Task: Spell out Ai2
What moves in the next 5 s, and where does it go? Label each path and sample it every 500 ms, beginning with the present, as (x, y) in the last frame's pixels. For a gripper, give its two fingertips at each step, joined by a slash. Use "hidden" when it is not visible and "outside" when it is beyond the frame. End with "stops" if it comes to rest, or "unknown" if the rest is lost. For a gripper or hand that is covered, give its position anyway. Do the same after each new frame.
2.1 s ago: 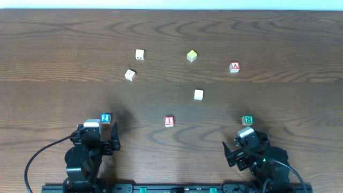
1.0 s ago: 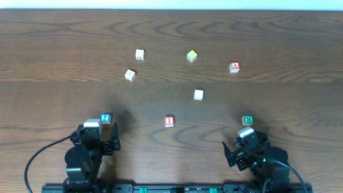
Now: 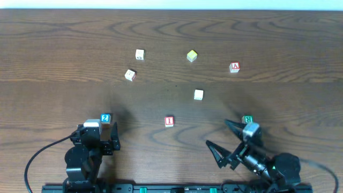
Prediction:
robot's right gripper: (208, 142)/(225, 122) (209, 132)/(218, 126) (184, 116)/(204, 115) (162, 115)/(184, 111) (161, 127)/(180, 121) (164, 125)/(177, 121) (165, 123)/(173, 121) (166, 117)/(172, 115) (171, 73)/(178, 72) (173, 85)/(180, 85) (172, 83)/(178, 83)

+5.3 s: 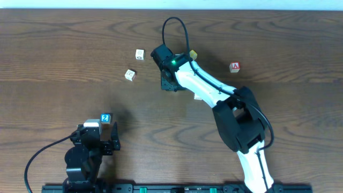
red letter A block: (235, 67) (235, 67) (235, 67) hidden hidden (235, 67) hidden hidden (229, 51) hidden hidden
robot's right gripper: (173, 85)/(179, 85) (173, 86)/(181, 86) (171, 85)/(190, 85) (175, 57)/(203, 56) (227, 54)/(253, 54) (223, 69)/(246, 67) (226, 71)/(239, 69) (229, 69)/(236, 69) (224, 53)/(231, 53) (159, 65)/(166, 63) (157, 84)/(163, 83)

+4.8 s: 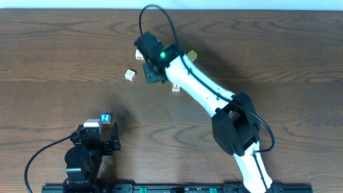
robot's right gripper: (155, 74)/(162, 72) (159, 84)/(166, 84) (160, 86)/(166, 86) (161, 89)/(167, 89) (165, 88)/(172, 88) (161, 88)/(173, 88) (159, 84)/(171, 84) (163, 71)/(175, 72) (174, 63)/(183, 63) (192, 80)/(192, 80) (189, 81)/(189, 81)

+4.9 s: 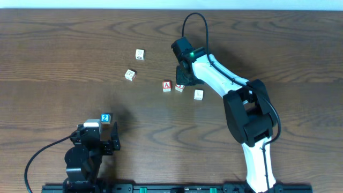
robot's right gripper: (190, 82)/(190, 82) (187, 80)/(187, 80) (185, 82)/(185, 82) (190, 86)/(190, 86) (185, 89)/(185, 89) (186, 95)/(186, 95) (179, 94)/(192, 93) (169, 94)/(182, 90) (172, 95)/(184, 91) (173, 94)/(183, 90) (172, 92)/(182, 88)

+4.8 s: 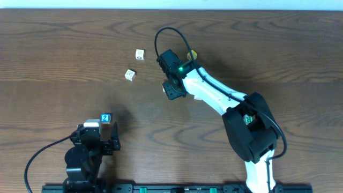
red letter I block: hidden hidden hidden hidden hidden (180, 95) (178, 92) (177, 89) stops
robot's right gripper: (173, 92)/(182, 88) (173, 91)/(181, 88) (175, 91)/(180, 88) (180, 89)/(184, 85) (181, 91)/(185, 88) (181, 92)/(184, 88) (182, 95)/(183, 90) (183, 91)/(182, 86) (182, 89)/(181, 84) stops

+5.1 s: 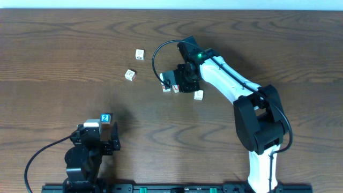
robot's left gripper: (88, 123)/(115, 124) (88, 123)/(115, 124) (88, 123)/(115, 124) (88, 123)/(115, 124) (106, 122)/(127, 121) (89, 120)/(113, 111) (91, 122)/(116, 118) (94, 114)/(119, 113) (96, 116)/(116, 116) (99, 121)/(115, 121) (102, 120)/(112, 119)
robot's right gripper: (181, 90)/(179, 81) (183, 97)/(180, 74) (178, 73)/(192, 45) (190, 93)/(214, 74) (198, 92)/(226, 77) (249, 107)/(289, 97) (258, 113)/(299, 104) (259, 112)/(300, 104) (261, 111)/(302, 103) stops

